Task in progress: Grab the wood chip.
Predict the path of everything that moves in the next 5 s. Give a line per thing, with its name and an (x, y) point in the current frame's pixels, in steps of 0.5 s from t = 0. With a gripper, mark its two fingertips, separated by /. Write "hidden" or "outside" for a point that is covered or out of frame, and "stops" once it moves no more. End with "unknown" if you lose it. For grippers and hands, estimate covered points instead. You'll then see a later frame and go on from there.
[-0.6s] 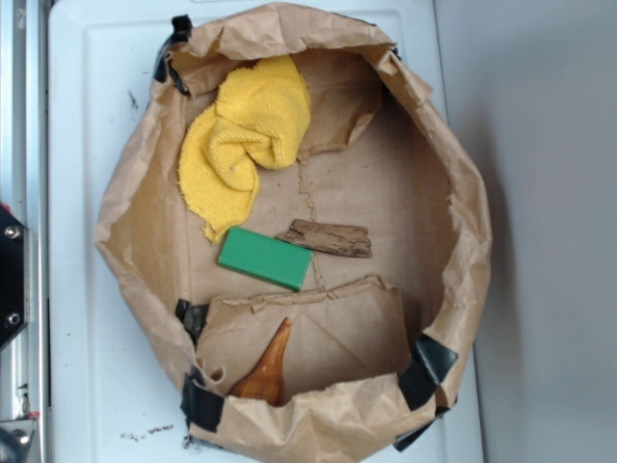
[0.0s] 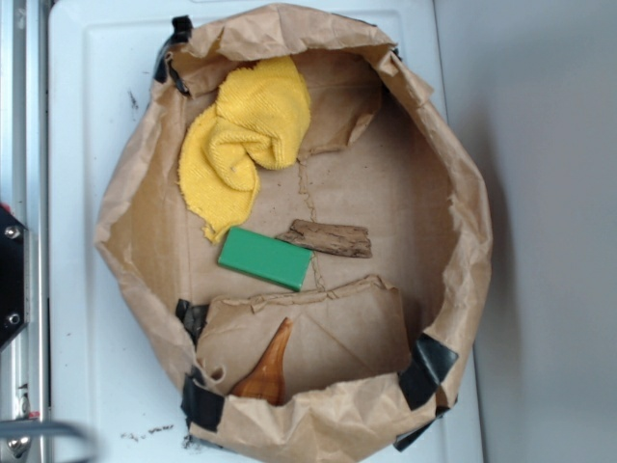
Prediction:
green block: (264, 258) (264, 258) (264, 258) (264, 258) (264, 258) (264, 258) (264, 258) (262, 259) (255, 260) (245, 260) (243, 259)
robot's right gripper: outside (282, 220)/(262, 343) (353, 235)/(318, 341) (352, 219)/(324, 313) (320, 186)/(287, 270) (339, 181)/(318, 263) (343, 199)/(344, 281) (332, 212)/(331, 289) (327, 229)/(327, 278) (320, 225)/(319, 275) (301, 204)/(294, 264)

